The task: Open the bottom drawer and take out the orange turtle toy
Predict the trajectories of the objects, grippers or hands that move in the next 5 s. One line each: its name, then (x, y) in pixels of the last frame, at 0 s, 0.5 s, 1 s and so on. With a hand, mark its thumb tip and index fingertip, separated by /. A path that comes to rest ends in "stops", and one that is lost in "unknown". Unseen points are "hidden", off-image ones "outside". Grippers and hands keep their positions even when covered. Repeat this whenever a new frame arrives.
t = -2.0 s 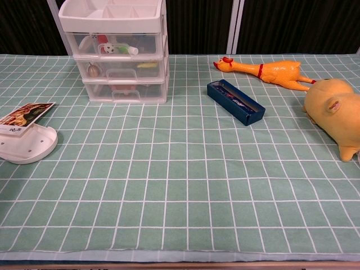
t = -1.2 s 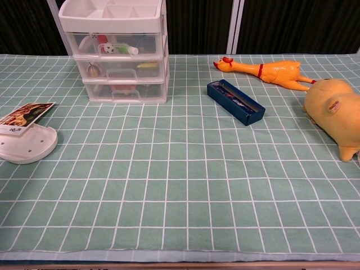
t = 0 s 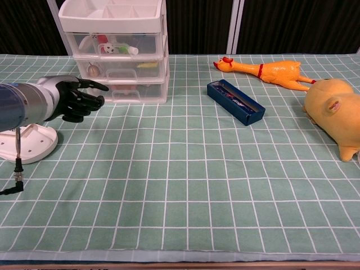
clear plastic drawer: (127, 88) (127, 88) (127, 88) (127, 88) (127, 88) (131, 88) (132, 92) (132, 96) stops
orange and pink turtle toy: (123, 87) (123, 87) (123, 87) (123, 87) (123, 87) (127, 87) (129, 91) (129, 94) (129, 94) (129, 94) (128, 97)
small white box: (144, 82) (144, 82) (144, 82) (144, 82) (144, 82) (148, 82) (150, 86) (150, 88) (150, 88) (150, 88) (149, 91)
black five-fingered robot hand: (102, 98)/(108, 89) (123, 101)/(125, 96) (129, 98)/(133, 94) (133, 101)/(137, 98) (135, 102)/(140, 100) (139, 102)/(145, 98) (141, 107)/(147, 103) (135, 114)/(143, 109) (129, 106)/(138, 96) (122, 93)/(134, 80) (114, 100)/(125, 91)

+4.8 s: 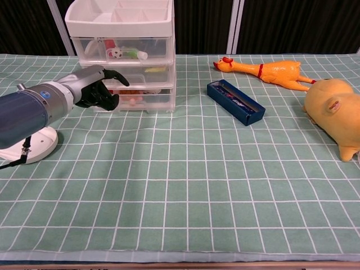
clear plastic drawer: (132, 96) (131, 103) (129, 111) (126, 118) stops
orange and pink turtle toy: (129, 94) (126, 101) (123, 109) (119, 117) (119, 119) (119, 119) (120, 119) (120, 116) (123, 101) (104, 136) (96, 159)
small white box: (150, 88) (148, 95) (146, 103) (144, 110) stops
red bottle cap: (111, 90) (108, 95) (104, 102) (102, 109) stops
black five-fingered robot hand: (116, 97)/(128, 85) (111, 104)/(121, 100) (105, 113)/(114, 116) (102, 125)/(110, 119) (104, 112)/(110, 100) (111, 115)/(117, 104) (118, 121)/(123, 111) (119, 116)/(123, 109) (120, 98)/(124, 91) (100, 133)/(106, 127) (90, 158)/(101, 141)

